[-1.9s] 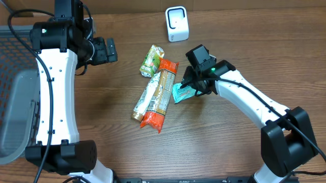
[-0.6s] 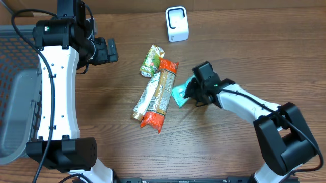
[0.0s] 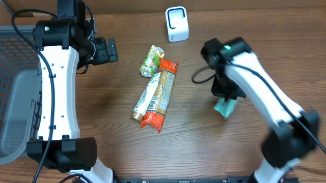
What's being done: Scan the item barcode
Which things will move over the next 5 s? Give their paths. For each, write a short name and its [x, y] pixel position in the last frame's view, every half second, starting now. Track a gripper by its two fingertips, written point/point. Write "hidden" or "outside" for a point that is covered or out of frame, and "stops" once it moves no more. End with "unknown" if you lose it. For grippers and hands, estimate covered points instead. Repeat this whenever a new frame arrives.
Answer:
teal wipes packet: [229, 101] [227, 107] [204, 102] [204, 102] [204, 102] [204, 102] [204, 102] [204, 102] [202, 102] [201, 103] [208, 101]
right gripper: [226, 101]/[230, 100] [220, 103]/[226, 104] [178, 95]/[197, 94] [195, 63]/[211, 68] [232, 59]/[239, 63] [211, 89]/[219, 96] [207, 91]/[213, 96] [205, 91]/[212, 95] [201, 89]/[211, 92] [188, 98]/[202, 100] [198, 103]/[211, 105]

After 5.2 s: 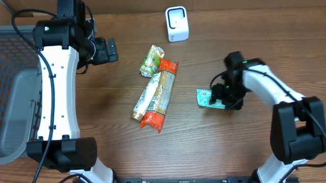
teal wipes packet: [213, 99] [211, 99] [210, 99] [202, 98] [202, 93] [204, 73] [206, 58] [201, 6] hidden [182, 5] [182, 8]
right gripper: [210, 102]/[221, 105] [211, 99]/[221, 103] [211, 96]/[220, 101] [210, 95]/[215, 98] [211, 90]/[215, 92] [215, 71]/[218, 73] [215, 56]/[218, 59] [205, 9]/[209, 11] outside [180, 4]/[184, 5] [180, 6]/[185, 7]

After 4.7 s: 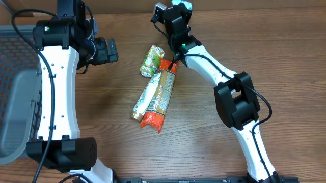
teal wipes packet: [182, 7] [183, 9] [215, 26] [247, 43] [279, 59] [275, 69] [272, 78] [269, 86] stops
spaghetti pack with orange ends: [160, 95] [160, 95] [160, 95] [160, 95] [160, 95] [160, 95] [160, 95] [160, 95] [159, 95] [163, 98] [170, 103]
right gripper: [180, 5]/[184, 6] [181, 7]/[185, 8] [216, 25]/[220, 27] [252, 44]/[256, 46] [287, 62]/[291, 65] [249, 65]/[254, 68] [210, 68]/[217, 72] [176, 73]/[185, 77] [161, 86]/[173, 90] [162, 96]/[172, 98] [172, 102]/[179, 103]

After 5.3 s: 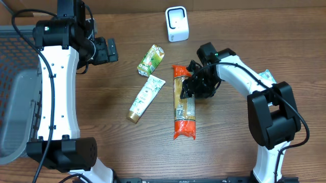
spaghetti pack with orange ends: [184, 102] [179, 102] [174, 101] [179, 86] [189, 66] [195, 54] [190, 67] hidden hidden [181, 1] [170, 6]
right gripper: [181, 97]/[191, 97] [179, 98]/[186, 100] [176, 99]/[182, 101] [183, 85]/[187, 87] [193, 66]/[195, 70] [199, 57]/[201, 59] [195, 58]/[198, 61] [199, 27]/[203, 29] [198, 5]/[203, 6] [186, 2]/[192, 3] [174, 8]/[178, 9]

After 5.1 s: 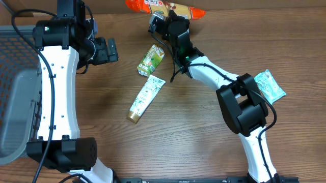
spaghetti pack with orange ends: [166, 8] [167, 7] [162, 2] [246, 45] [279, 73] [293, 93] stops
white tube with gold cap: [146, 98] [146, 98] [146, 98] [146, 98] [146, 98] [146, 98] [146, 98] [145, 98] [141, 98] [180, 97] [195, 95]
right gripper: [171, 10]/[175, 12] [172, 9]/[176, 11] [175, 2]/[180, 3] [248, 45]/[252, 47] [256, 54]/[265, 63] [242, 52]/[258, 70] [155, 78]/[167, 83] [134, 101]/[145, 106] [138, 105]/[144, 107] [175, 104]/[183, 105] [187, 109]/[195, 108]

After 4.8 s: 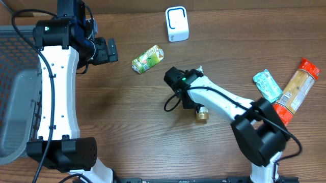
white tube with gold cap: [200, 94] [186, 97] [171, 91] [173, 85] [174, 84] [176, 90] [177, 102] [176, 102] [172, 100] [170, 98] [163, 101]
right gripper: [196, 106]/[203, 105] [173, 113]/[182, 113] [159, 105]/[168, 106] [161, 86]/[176, 88] [164, 75]/[179, 77] [173, 82]/[188, 81] [185, 97]/[202, 95] [176, 102]/[191, 101] [176, 103]/[185, 102] [168, 95]/[177, 96] [159, 98]/[169, 98]

